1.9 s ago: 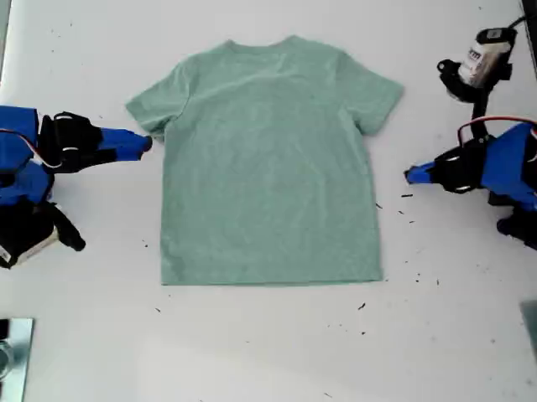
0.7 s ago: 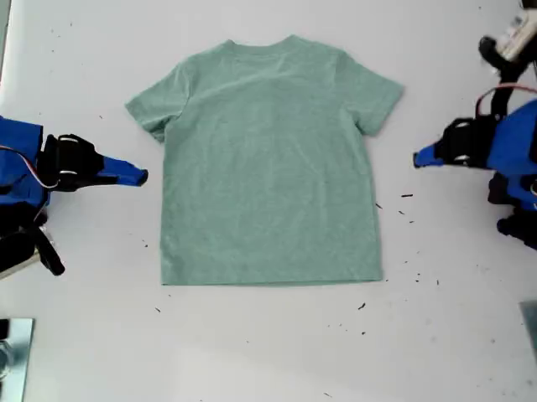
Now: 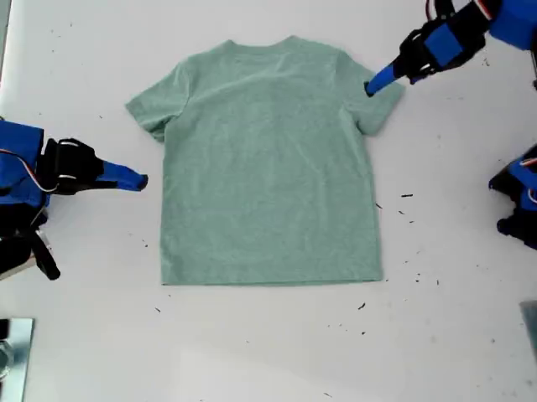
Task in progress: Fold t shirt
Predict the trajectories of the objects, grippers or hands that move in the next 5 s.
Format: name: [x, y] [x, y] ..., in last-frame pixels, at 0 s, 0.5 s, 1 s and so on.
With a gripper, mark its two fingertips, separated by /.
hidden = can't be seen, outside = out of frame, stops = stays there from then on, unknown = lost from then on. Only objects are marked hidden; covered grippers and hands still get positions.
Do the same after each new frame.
green t-shirt: [268, 160] [279, 154] [293, 143] [291, 146] [289, 149] [289, 149] [289, 149] [289, 149] [288, 149] [285, 152] [279, 149]
robot's left gripper: [137, 187]/[137, 187] [136, 194]/[136, 194] [136, 195]/[136, 195] [136, 195]/[136, 195] [137, 195]/[139, 194] [136, 193]/[136, 193] [131, 159]/[131, 159] [149, 62]/[154, 62] [160, 78]/[183, 79] [175, 79]/[176, 79] [226, 43]/[226, 43]
robot's right gripper: [411, 58]/[378, 65] [401, 70]/[397, 71] [380, 12]/[378, 12] [297, 89]/[274, 93] [303, 69]/[276, 74] [415, 152]/[410, 152] [421, 163]/[419, 163] stops

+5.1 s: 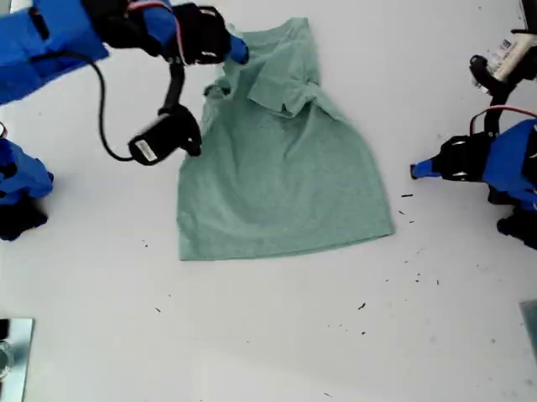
robot's left gripper: [240, 55]/[241, 56] [267, 87]/[287, 91] [152, 138]/[152, 138] [128, 193]/[129, 193] [131, 195]/[132, 195] [132, 195]/[132, 195] [132, 196]/[132, 196] [132, 197]/[132, 196] [132, 196]/[132, 196] [135, 198]/[135, 198] [168, 224]/[188, 226]
robot's right gripper: [420, 166]/[418, 166] [420, 167]/[418, 167] [420, 167]/[418, 167] [425, 167]/[422, 167] [398, 179]/[372, 187] [389, 185]/[386, 186] [353, 179]/[352, 179] [322, 208]/[302, 213] [333, 200]/[301, 212] [417, 181]/[413, 181] [418, 181]/[415, 181]

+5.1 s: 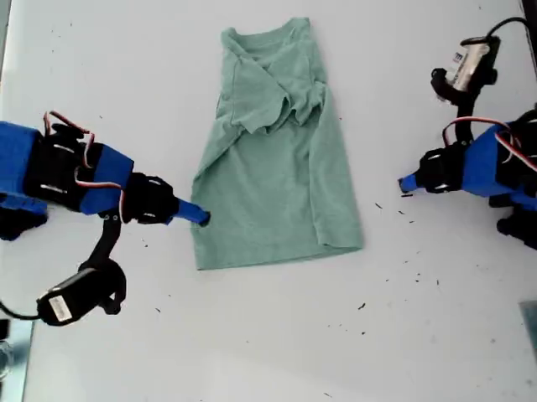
green t-shirt: [274, 152] [274, 153] [255, 161] [249, 163] [259, 160] [258, 158] [252, 157] [252, 157] [252, 157] [252, 157] [247, 165]
robot's left gripper: [170, 220]/[192, 222] [186, 199]/[198, 200] [160, 205]/[160, 205] [217, 192]/[218, 192] [247, 201]/[249, 201] [229, 188]/[250, 191] [128, 203]/[128, 203] [130, 200]/[130, 200] [165, 276]/[173, 279] [185, 265]/[212, 278] [179, 238]/[196, 245]
robot's right gripper: [418, 181]/[415, 181] [415, 177]/[413, 177] [414, 177]/[411, 177] [414, 177]/[411, 177] [414, 176]/[411, 177] [413, 177]/[411, 177] [414, 178]/[412, 178] [418, 180]/[415, 180] [332, 208]/[306, 220] [307, 232]/[277, 248] [299, 235]/[282, 244]

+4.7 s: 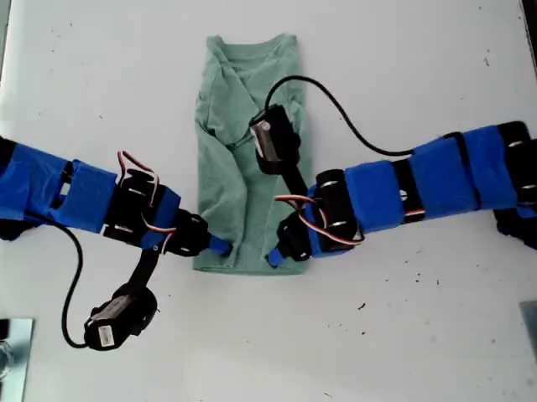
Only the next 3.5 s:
green t-shirt: [253, 157] [242, 173] [232, 189] [226, 145] [211, 121] stops
robot's left gripper: [184, 242]/[210, 251] [199, 254]/[201, 254] [210, 282]/[210, 283] [195, 144]/[196, 144] [145, 60]/[163, 44] [113, 78]/[121, 65] [138, 169]/[138, 169] [139, 195]/[142, 196]
robot's right gripper: [303, 234]/[275, 249] [296, 239]/[294, 240] [283, 237]/[282, 238] [250, 118]/[248, 118] [237, 56]/[214, 60] [350, 30]/[338, 29] [414, 151]/[411, 151] [418, 162]/[414, 161]

